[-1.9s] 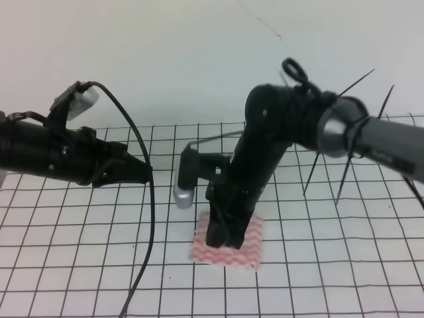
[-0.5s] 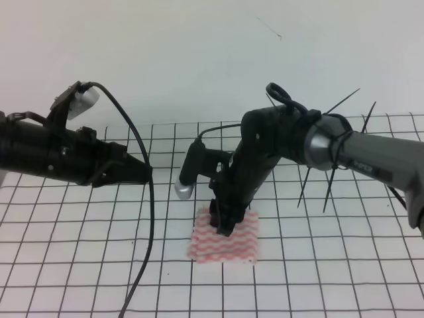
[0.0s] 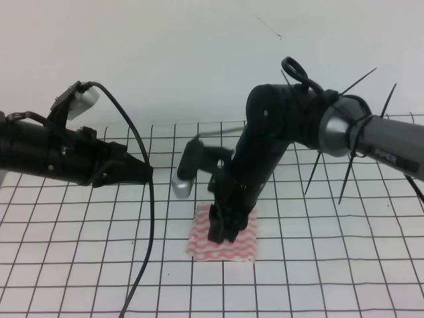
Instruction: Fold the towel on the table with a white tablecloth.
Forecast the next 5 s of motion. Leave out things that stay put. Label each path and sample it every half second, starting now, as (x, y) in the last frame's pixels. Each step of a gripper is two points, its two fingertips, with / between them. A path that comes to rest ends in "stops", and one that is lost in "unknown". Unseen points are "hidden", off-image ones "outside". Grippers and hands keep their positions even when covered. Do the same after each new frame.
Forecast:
left gripper: (152, 179)/(152, 170) (152, 179)/(152, 170) (151, 178)/(151, 168) (138, 175)/(138, 166) (125, 173)/(125, 163) (122, 173)/(122, 163) (121, 172)/(122, 162) (123, 174)/(124, 164) (160, 193)/(160, 182) (191, 221)/(192, 211) (202, 229)/(203, 218)
right gripper: (215, 242)/(229, 240) (209, 258)/(224, 257) (204, 263)/(217, 265) (209, 271)/(218, 271) (215, 279)/(219, 278) (210, 271)/(213, 270) (202, 259)/(206, 259) (204, 257)/(208, 257) (242, 213)/(246, 213) (247, 197)/(252, 199) (246, 199)/(251, 200)

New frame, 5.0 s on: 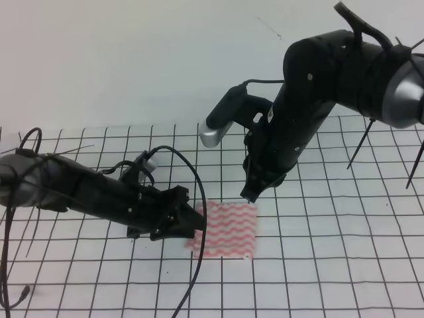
left gripper: (202, 229)/(203, 218) (205, 226)/(206, 216) (208, 223)/(208, 214) (210, 219)/(210, 209) (212, 216)/(212, 207) (216, 204)/(216, 194) (215, 214)/(215, 204) (213, 223)/(213, 214) (213, 226)/(213, 216) (214, 227)/(214, 218) (214, 229)/(214, 220)
right gripper: (246, 199)/(251, 200) (248, 200)/(252, 201) (249, 201)/(253, 202) (250, 202)/(255, 203) (251, 202)/(255, 204) (248, 203)/(253, 204) (248, 204)/(253, 206) (248, 206)/(253, 207) stops

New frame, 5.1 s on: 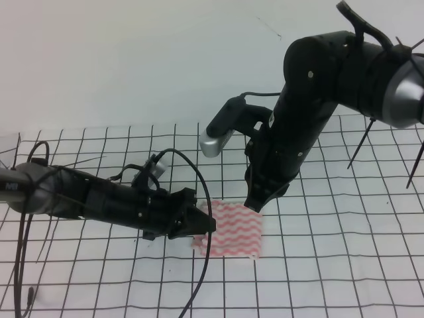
left gripper: (215, 230)/(215, 221) (218, 223)/(218, 214) (216, 222)/(216, 213) (211, 222)/(211, 213) (204, 223)/(204, 214) (205, 220)/(205, 211) (176, 186)/(176, 176) (140, 140)/(140, 128) (114, 100)/(115, 84) (53, 160)/(49, 140) (61, 191)/(55, 170)
right gripper: (250, 208)/(255, 209) (250, 208)/(255, 209) (250, 208)/(255, 209) (250, 208)/(255, 209) (250, 209)/(255, 210) (250, 212)/(255, 213) (237, 211)/(241, 212) outside outside outside outside

